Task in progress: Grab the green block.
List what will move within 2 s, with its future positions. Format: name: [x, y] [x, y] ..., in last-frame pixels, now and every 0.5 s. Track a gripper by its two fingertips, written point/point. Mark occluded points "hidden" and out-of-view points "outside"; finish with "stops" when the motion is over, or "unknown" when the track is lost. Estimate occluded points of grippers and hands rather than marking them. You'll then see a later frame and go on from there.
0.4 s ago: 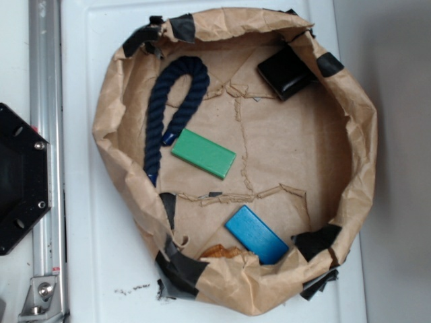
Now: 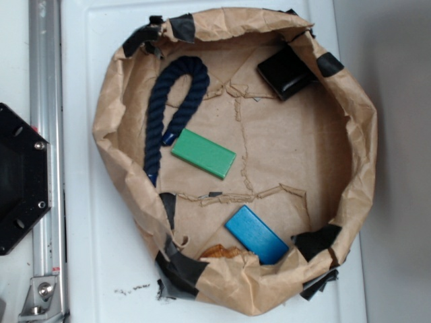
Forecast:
robot gripper: outside [155, 153]/[167, 108] [165, 158]/[177, 117] [177, 163]/[190, 128] [189, 169]/[202, 139]

